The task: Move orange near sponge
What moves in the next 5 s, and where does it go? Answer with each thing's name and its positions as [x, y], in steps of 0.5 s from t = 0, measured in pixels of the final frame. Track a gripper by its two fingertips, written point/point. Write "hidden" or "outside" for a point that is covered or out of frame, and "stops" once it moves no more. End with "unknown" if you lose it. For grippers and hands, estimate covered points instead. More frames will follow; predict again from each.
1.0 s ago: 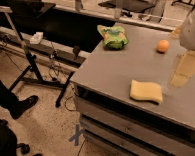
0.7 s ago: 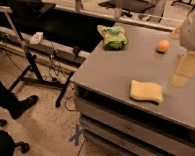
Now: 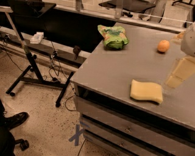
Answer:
orange: [163, 46] [163, 46] [163, 46] [163, 46] [163, 46] [163, 46] [163, 46] [164, 46] [164, 46] [160, 54] [158, 61]
robot gripper: [166, 88]/[171, 41] [155, 69]/[172, 34] [154, 54]/[174, 29] [155, 44]/[175, 28] [157, 43]/[176, 30] [157, 47]/[171, 35] [156, 48]/[164, 41] [156, 48]/[161, 42] [158, 48]/[162, 42] [154, 57]/[158, 50] [152, 64]/[156, 57]

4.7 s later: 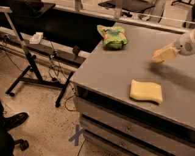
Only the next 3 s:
orange: [159, 57] [157, 63] [156, 70] [154, 75] [154, 76] [154, 77] [154, 78]
robot gripper: [153, 59]/[157, 53] [152, 66]/[155, 59] [151, 73]/[154, 65] [149, 78]/[153, 70] [149, 79]/[153, 70] [150, 81]/[155, 69] [153, 86]/[162, 62]

